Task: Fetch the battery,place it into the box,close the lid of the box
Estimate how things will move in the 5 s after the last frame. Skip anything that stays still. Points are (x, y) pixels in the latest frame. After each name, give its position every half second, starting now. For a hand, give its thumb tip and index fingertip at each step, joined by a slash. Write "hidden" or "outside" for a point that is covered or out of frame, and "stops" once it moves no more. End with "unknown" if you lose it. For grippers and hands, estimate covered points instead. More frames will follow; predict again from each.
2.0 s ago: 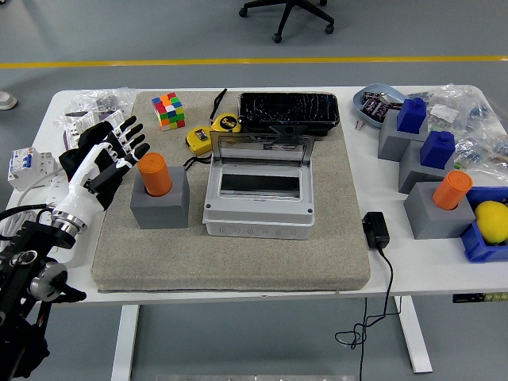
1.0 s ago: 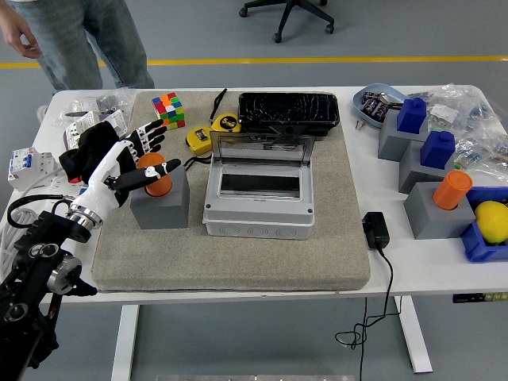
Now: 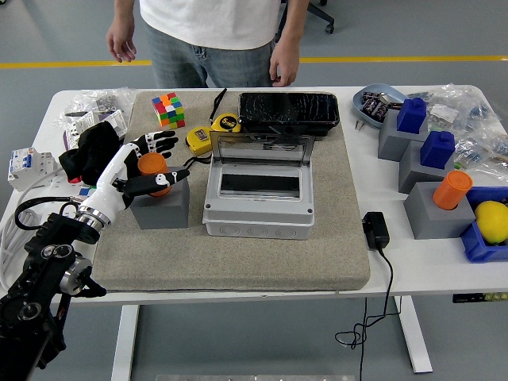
orange cylindrical battery: (156, 175) (156, 175) (152, 176) (151, 177) (151, 176) (144, 176) (141, 175) (145, 160) (167, 129) (226, 147) (230, 169)
black and white robot hand: (189, 172)/(174, 133) (190, 175)/(177, 140) (186, 167)/(174, 151) (183, 166)/(172, 154) (183, 165)/(168, 160) (182, 165)/(159, 156) (181, 163)/(155, 154) (187, 149)/(160, 139) (217, 133)/(189, 111) (280, 162)/(254, 131) (290, 184)/(263, 154)
human hand on the left: (135, 52)/(129, 60) (198, 43)/(194, 48) (199, 49)/(197, 59) (200, 52)/(197, 62) (195, 50)/(193, 60) (195, 52)/(192, 62) stops
human hand on the right: (273, 78)/(275, 85) (307, 78)/(310, 86) (313, 71)/(314, 77) (310, 76)/(312, 83) (304, 77)/(306, 85) stops

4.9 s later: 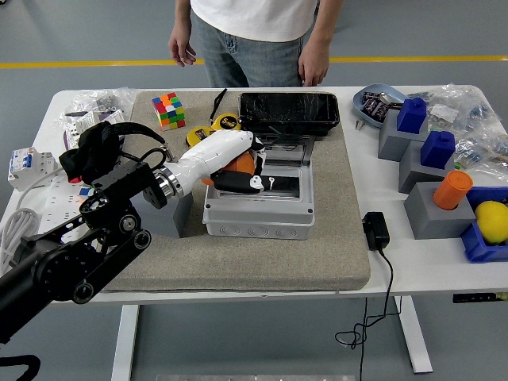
orange cylindrical battery: (229, 167) (231, 175) (236, 176) (242, 172) (244, 168) (243, 167) (243, 178) (237, 184) stops
black and white robot hand: (290, 183)/(263, 152) (291, 186)/(264, 162) (294, 183)/(268, 162) (300, 179)/(274, 157) (301, 178)/(276, 153) (299, 179)/(274, 151) (300, 185)/(276, 153) (306, 190)/(287, 157) (327, 182)/(312, 157) (286, 105)/(304, 104) (215, 44)/(238, 44)
human hand on the right: (302, 78)/(306, 87) (302, 78)/(306, 87) (302, 78)/(306, 87) (285, 76)/(291, 78) (268, 99)/(277, 102) (260, 136)/(269, 147) (260, 136)/(269, 149) (260, 137)/(268, 149) (260, 141)/(268, 148) (262, 144)/(269, 150) (284, 150)/(281, 166)

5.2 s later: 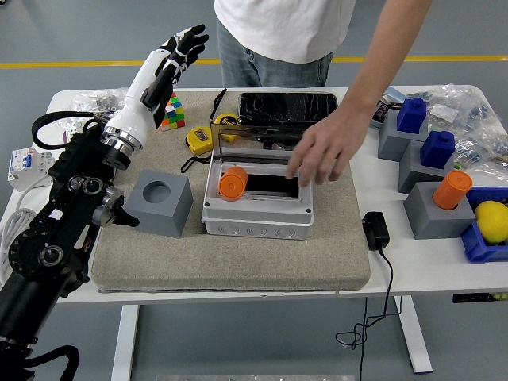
orange cylindrical battery: (233, 183) (251, 188) (270, 191) stops
transparent box lid: (262, 144) (262, 145) (262, 146) (262, 147) (262, 150) (262, 155) (262, 160) (263, 165) (262, 178) (263, 182) (263, 183)
black and white robot hand: (191, 36)/(203, 27) (233, 85)/(225, 64) (248, 114)/(235, 95) (251, 133)/(234, 113) (256, 148)/(237, 127) (264, 159)/(244, 141) (273, 168)/(252, 151) (280, 181)/(260, 165) (283, 196)/(264, 182) (283, 178)/(265, 167) (185, 67)/(204, 59)
human hand on the right: (298, 155)/(289, 176) (291, 171)/(285, 181) (310, 149)/(316, 156) (255, 153)/(266, 155) (256, 150)/(268, 153) (256, 146)/(267, 151) (255, 147)/(267, 153) (257, 149)/(269, 156) (241, 126)/(258, 155) (109, 81)/(120, 94) outside

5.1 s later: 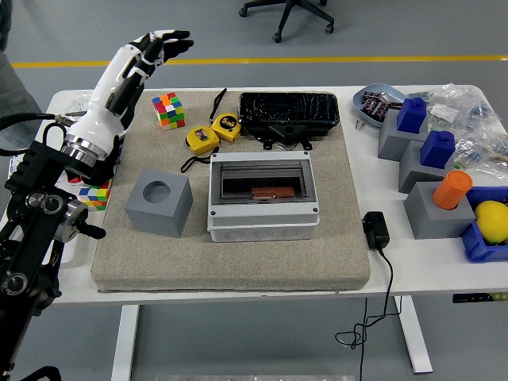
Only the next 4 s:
black and white robot hand: (160, 41)/(189, 33) (73, 73)/(99, 70) (69, 108)/(87, 106) (56, 114)/(78, 113) (46, 111)/(80, 114) (50, 109)/(86, 114) (50, 105)/(86, 113) (52, 104)/(86, 112) (53, 103)/(86, 110)

